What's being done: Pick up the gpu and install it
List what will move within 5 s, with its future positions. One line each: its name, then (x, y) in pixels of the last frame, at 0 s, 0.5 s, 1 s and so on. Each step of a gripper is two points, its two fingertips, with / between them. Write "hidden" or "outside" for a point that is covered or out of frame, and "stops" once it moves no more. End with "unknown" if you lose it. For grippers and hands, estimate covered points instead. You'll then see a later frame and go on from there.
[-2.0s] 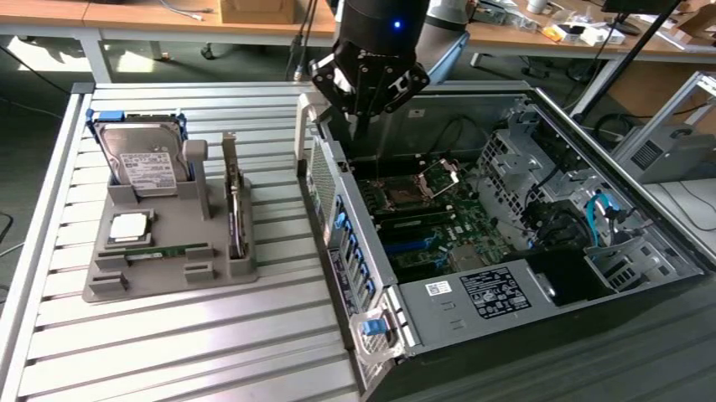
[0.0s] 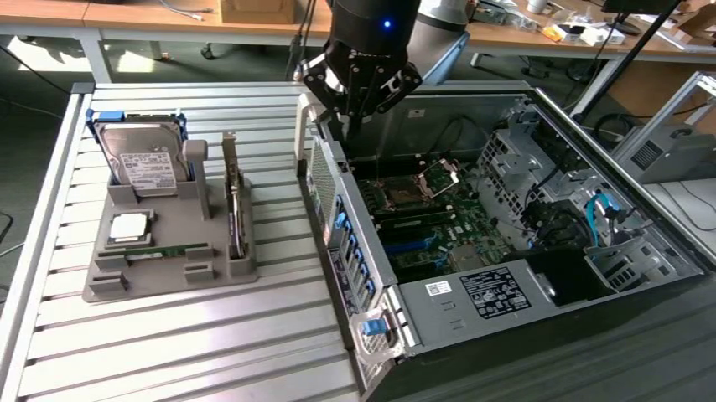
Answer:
gripper: (349, 135)/(349, 135) (348, 135)/(347, 135) (346, 136)/(345, 136) (344, 136)/(344, 136) (343, 136)/(342, 136) (341, 136)/(340, 136) (339, 136)/(338, 136) (337, 136)/(337, 136) stops

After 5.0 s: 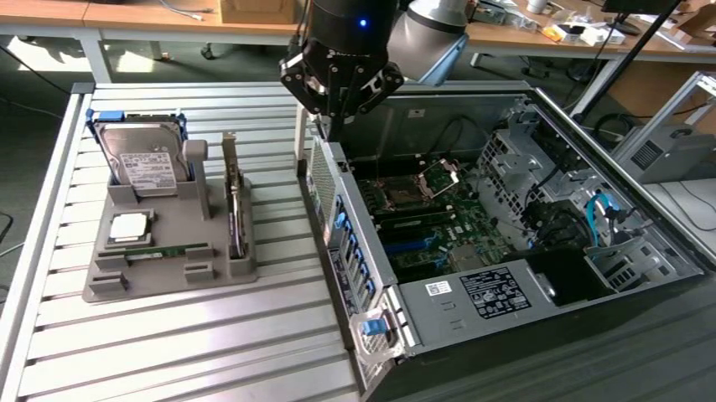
gripper: (332, 136)/(332, 136) (331, 136)/(331, 136) (330, 137)/(330, 137) (329, 137)/(328, 137) (327, 137)/(326, 137) (325, 137)/(325, 137) (323, 137)/(323, 137) (321, 137)/(321, 137) (320, 137)/(319, 137) stops

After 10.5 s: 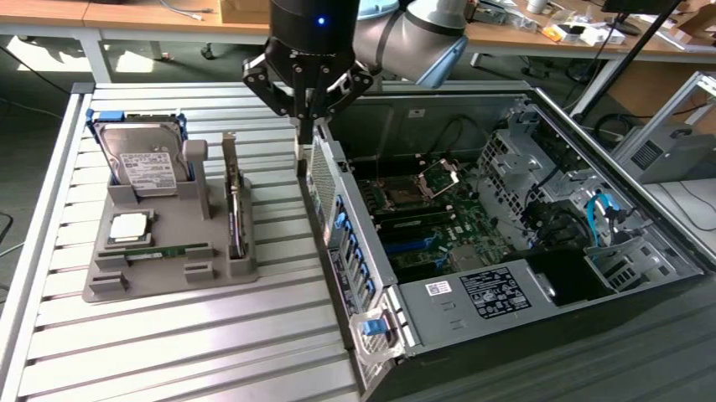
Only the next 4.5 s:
gripper: (304, 138)/(303, 138) (302, 138)/(302, 138) (301, 138)/(301, 138) (300, 139)/(300, 139) (299, 139)/(298, 139) (297, 139)/(297, 139) (295, 139)/(294, 139) (292, 139)/(292, 139) (290, 139)/(289, 139) (286, 139)/(286, 139)

